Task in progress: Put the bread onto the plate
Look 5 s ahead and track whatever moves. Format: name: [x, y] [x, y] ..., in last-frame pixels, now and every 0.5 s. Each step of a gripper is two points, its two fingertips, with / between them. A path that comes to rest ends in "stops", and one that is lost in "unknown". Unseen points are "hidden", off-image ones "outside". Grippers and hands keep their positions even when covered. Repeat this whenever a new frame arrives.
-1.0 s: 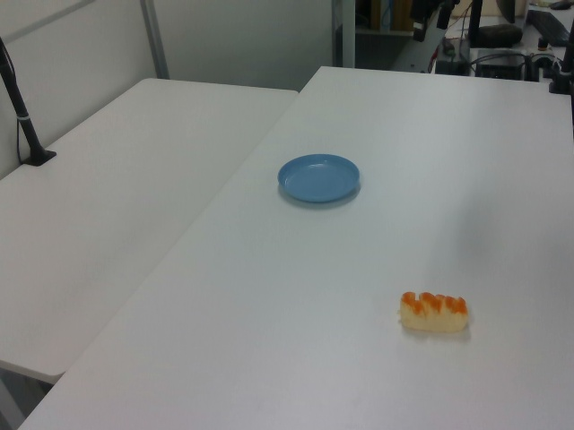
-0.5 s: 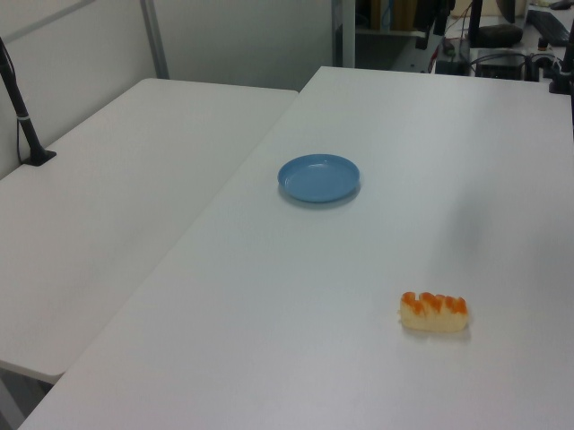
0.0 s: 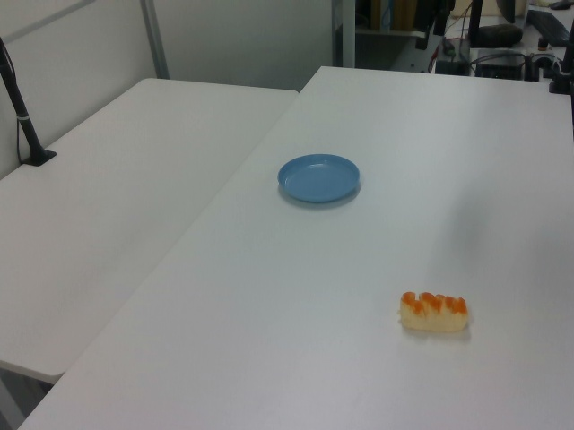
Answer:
bread with orange top: [434, 313] [434, 313] [434, 313] [434, 313] [434, 313] [434, 313] [434, 313] [434, 313] [434, 313] [434, 313] [423, 298]
gripper: [437, 35]/[421, 49] [437, 36]/[420, 50] [437, 36]/[421, 50] [437, 36]/[421, 50] [434, 38]/[418, 52] [416, 83]/[408, 102] [436, 156]/[440, 180] [436, 223]/[440, 251] [437, 273]/[439, 307] [426, 290]/[424, 326] [418, 298]/[415, 313]

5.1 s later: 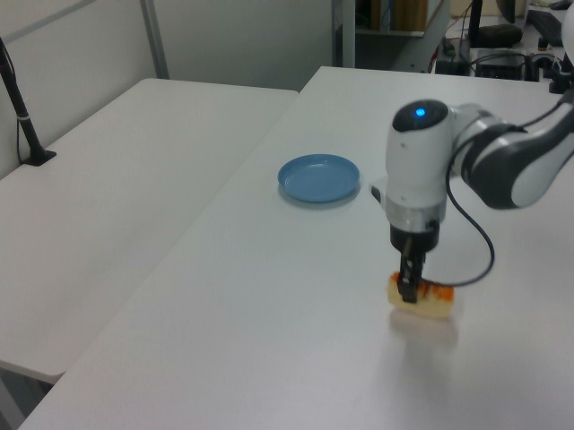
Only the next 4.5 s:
bread with orange top: [421, 296] [381, 202] [356, 134] [324, 157] [318, 169] [317, 173] stops
gripper: [414, 290]/[411, 304] [376, 186]/[368, 197] [354, 126]/[345, 134] [317, 147]/[308, 153] [316, 161]/[307, 167] [323, 157]/[305, 172] [332, 124]/[307, 138] [412, 31]/[379, 39] [459, 16]/[433, 28] [448, 21]/[429, 34]

